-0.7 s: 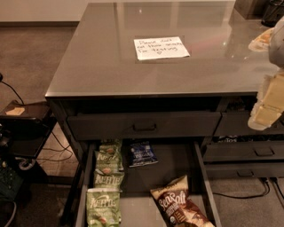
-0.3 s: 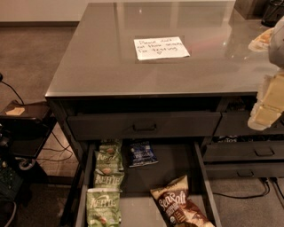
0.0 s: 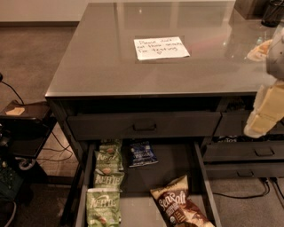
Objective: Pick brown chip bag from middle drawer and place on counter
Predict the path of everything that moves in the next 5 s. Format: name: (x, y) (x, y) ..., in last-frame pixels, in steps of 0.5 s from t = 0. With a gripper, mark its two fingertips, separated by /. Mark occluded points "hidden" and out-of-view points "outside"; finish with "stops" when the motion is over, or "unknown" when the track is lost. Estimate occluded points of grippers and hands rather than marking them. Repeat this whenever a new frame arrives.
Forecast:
white robot gripper with yellow fingers: (248, 57)/(249, 134) (235, 87)/(230, 157) (225, 111)/(217, 176) (216, 132)/(207, 194) (207, 154)/(197, 212) (206, 163)/(196, 220) (201, 176)/(191, 225) (197, 183)/(186, 225) (197, 182)/(186, 225) (198, 183)/(187, 225) (196, 188)/(187, 224)

